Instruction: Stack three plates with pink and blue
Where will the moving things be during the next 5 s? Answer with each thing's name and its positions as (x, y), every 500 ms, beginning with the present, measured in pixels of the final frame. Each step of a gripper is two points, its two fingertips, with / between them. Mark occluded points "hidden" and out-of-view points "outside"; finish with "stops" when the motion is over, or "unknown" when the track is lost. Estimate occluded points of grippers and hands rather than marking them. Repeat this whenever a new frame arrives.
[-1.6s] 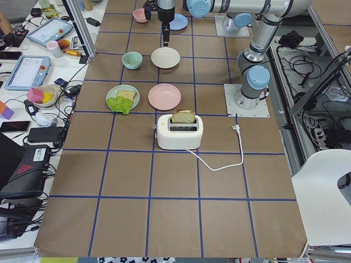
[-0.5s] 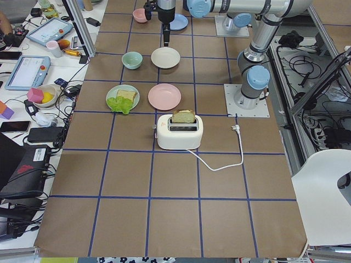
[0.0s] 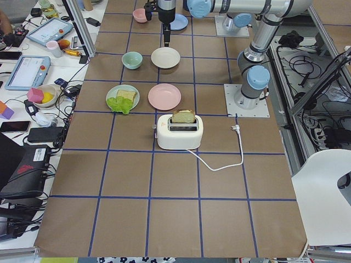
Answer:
pink plate: (165, 96) (165, 96) (165, 96) (165, 96) (165, 96) (165, 96) (165, 96) (165, 96) (164, 95) (162, 89) (160, 84)
robot's left gripper: (166, 47)/(166, 35) (167, 47)/(166, 35) (167, 47)/(166, 36) (167, 51)/(166, 39) (166, 66)/(165, 55) (168, 80)/(167, 70) (167, 87)/(167, 77) (166, 90)/(166, 81) (165, 87)/(165, 86) (164, 83)/(164, 83) (162, 71)/(162, 71)

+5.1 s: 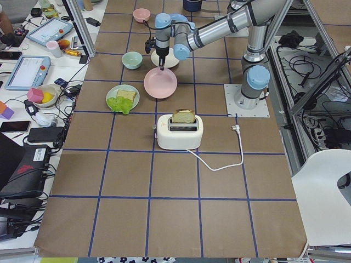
pink plate: (160, 83) (161, 70) (162, 58) (163, 53) (165, 56) stops
robot's left gripper: (162, 68)/(162, 68) (163, 52)/(163, 52) (165, 44)/(165, 43) (167, 45)/(167, 45) (167, 48)/(167, 47) (167, 49)/(167, 48) (166, 48)/(166, 48) (166, 48)/(166, 46) (162, 43)/(163, 37) (157, 40)/(159, 33) (161, 39)/(162, 30)
robot's right gripper: outside (168, 6)/outside (172, 12)/(170, 4) (173, 13)/(171, 7) (173, 16)/(171, 11) (173, 17)/(172, 12) (174, 18)/(173, 14) (174, 19)/(173, 15) (174, 18)/(173, 15) (173, 17)/(173, 16) (171, 15)/(171, 14)

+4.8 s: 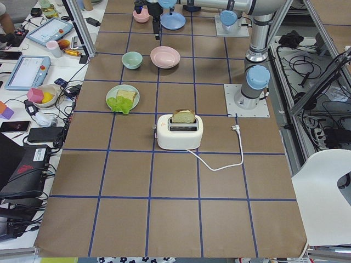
blue plate: (172, 21) (170, 20) (169, 19) (166, 18) (164, 19) (162, 25) (160, 30) (160, 38) (160, 45) (160, 50) (161, 52)
robot's left gripper: (158, 40)/(159, 32) (165, 38)/(165, 28) (159, 40)/(161, 30) (165, 40)/(166, 28) stops
robot's right gripper: (172, 16)/(172, 15) (170, 14)/(170, 14) (168, 11)/(168, 10) (165, 10)/(165, 9) (163, 11)/(163, 10) (161, 17)/(161, 16) (161, 23)/(161, 23) (164, 30)/(164, 30) (164, 36)/(164, 36) (162, 44)/(162, 43) (163, 47)/(163, 46)

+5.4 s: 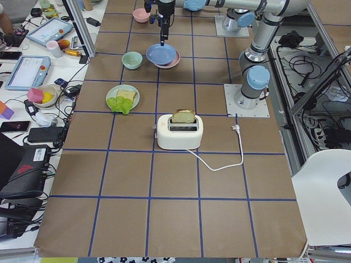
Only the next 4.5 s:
robot's right gripper: (163, 47)/(163, 46) (165, 48)/(165, 47) (164, 47)/(164, 46) (157, 42)/(158, 38) (148, 30)/(149, 26) (141, 15)/(139, 10) (142, 7)/(141, 1) outside outside outside

